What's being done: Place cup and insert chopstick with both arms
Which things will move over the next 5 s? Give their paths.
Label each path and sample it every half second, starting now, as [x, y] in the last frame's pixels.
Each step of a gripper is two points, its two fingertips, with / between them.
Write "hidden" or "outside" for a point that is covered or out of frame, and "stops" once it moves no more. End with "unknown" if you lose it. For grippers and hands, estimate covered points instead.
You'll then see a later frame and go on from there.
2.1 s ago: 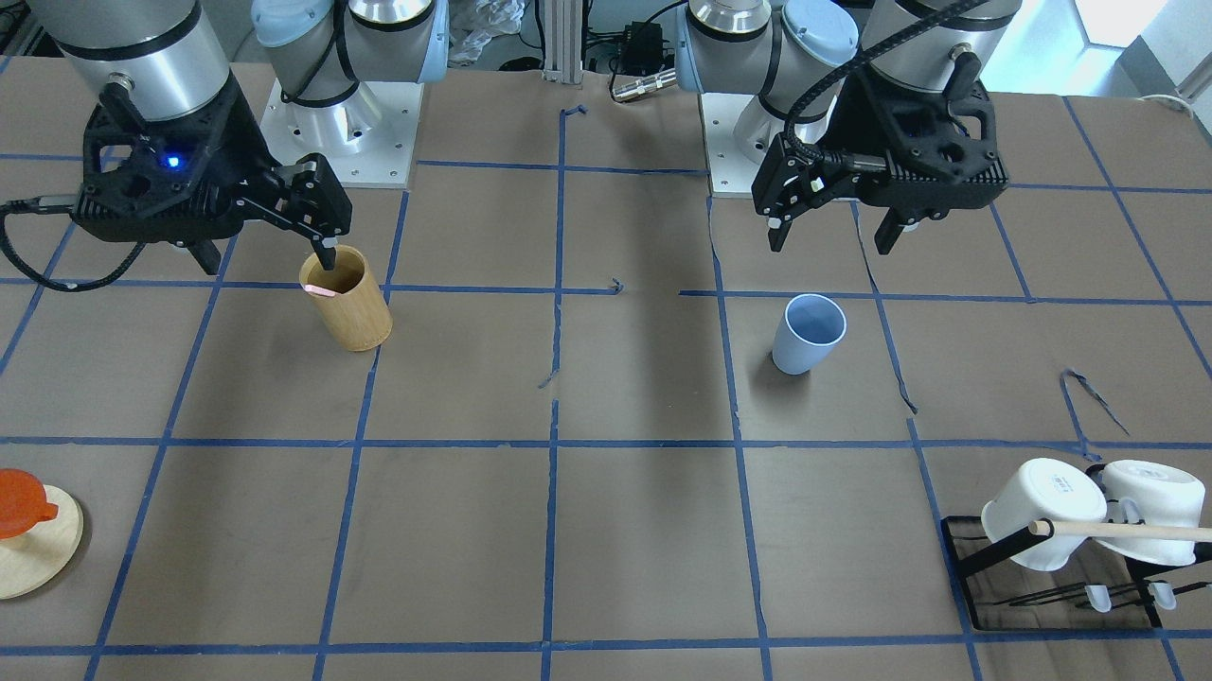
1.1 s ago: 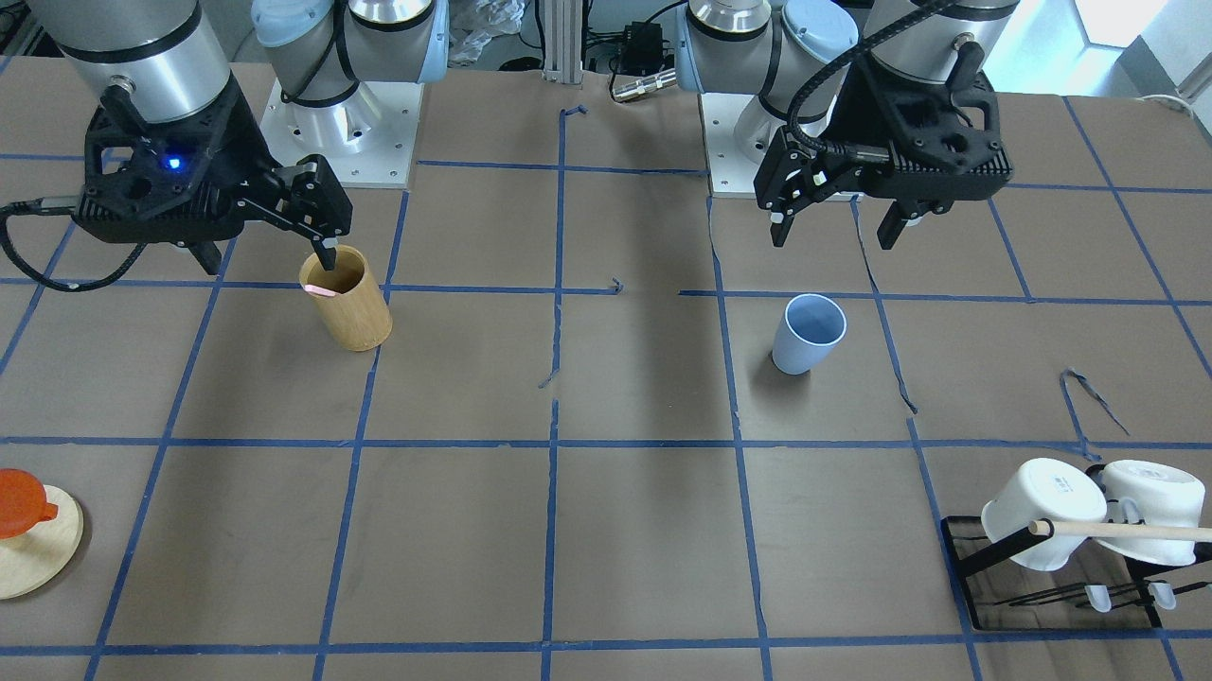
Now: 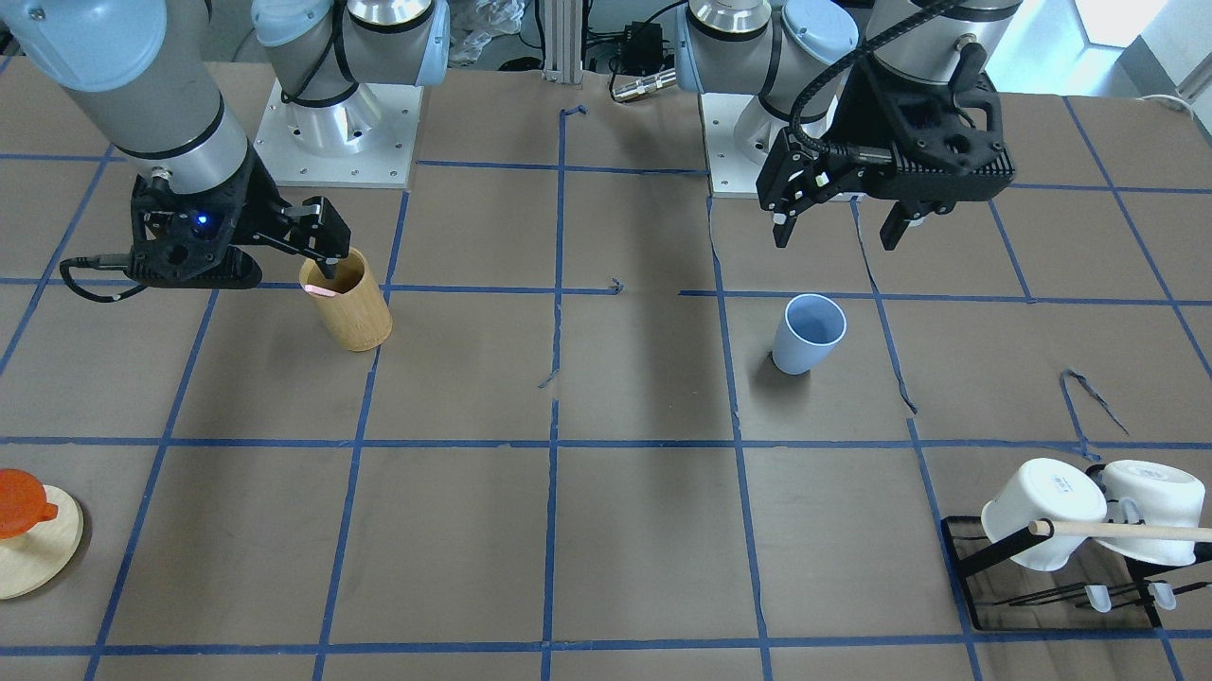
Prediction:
light blue cup: [809, 333] [809, 333] [809, 333] [809, 333] [809, 333] [809, 333] [813, 337] [821, 345] [829, 352] [734, 389] [638, 425]
pink chopstick: [335, 303] [335, 303] [335, 303] [335, 303] [335, 303] [335, 303] [335, 303] [335, 303] [335, 303] [325, 294] [315, 285]
robot's left gripper: [879, 243]/[783, 242] [880, 238]/[783, 237] [877, 239]/[781, 238] [869, 244]/[777, 243] [851, 280]/[777, 281] [841, 314]/[779, 317] [832, 322]/[770, 324] [800, 327]/[788, 327] [804, 344]/[801, 344] [739, 389]/[735, 390] [613, 432]/[609, 432]
robot's right gripper: [326, 271]/[236, 268] [330, 273]/[242, 270] [327, 275]/[240, 271] [332, 278]/[247, 274] [337, 280]/[255, 276] [339, 283]/[257, 279] [338, 301]/[256, 297] [340, 294]/[270, 291] [323, 292]/[295, 291] [315, 291]/[307, 291] [303, 280]/[295, 279]

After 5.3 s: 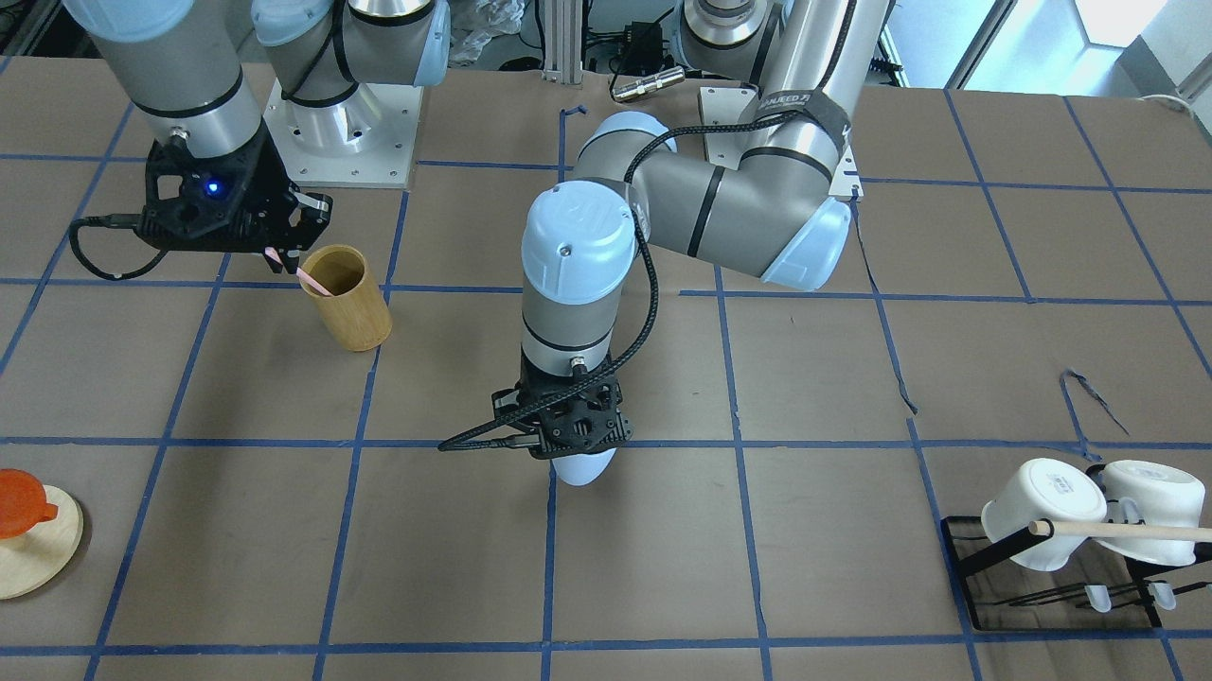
light blue cup: [583, 446] [572, 448] [560, 450] stops
pink chopstick: [309, 280] [292, 274] [275, 268] [347, 306] [453, 362] [526, 395] [546, 400] [543, 411] [537, 443] [533, 454] [528, 457]
robot's left gripper: [558, 435]/[554, 436] [558, 436]/[525, 441] [631, 412]/[547, 419] [770, 286]/[680, 286] [835, 214]/[747, 211] [856, 210]/[767, 209] [861, 221]/[771, 220] [861, 221]/[771, 220] [871, 231]/[779, 230] stops
robot's right gripper: [290, 266]/[282, 265] [270, 249]/[261, 249] [261, 246]/[251, 246] [292, 276]/[281, 276] [439, 353]/[428, 354] [534, 375]/[525, 376] [543, 384]/[534, 385] [538, 390]/[530, 391] [542, 398]/[529, 399] [555, 396]/[511, 400] [455, 337]/[394, 344]

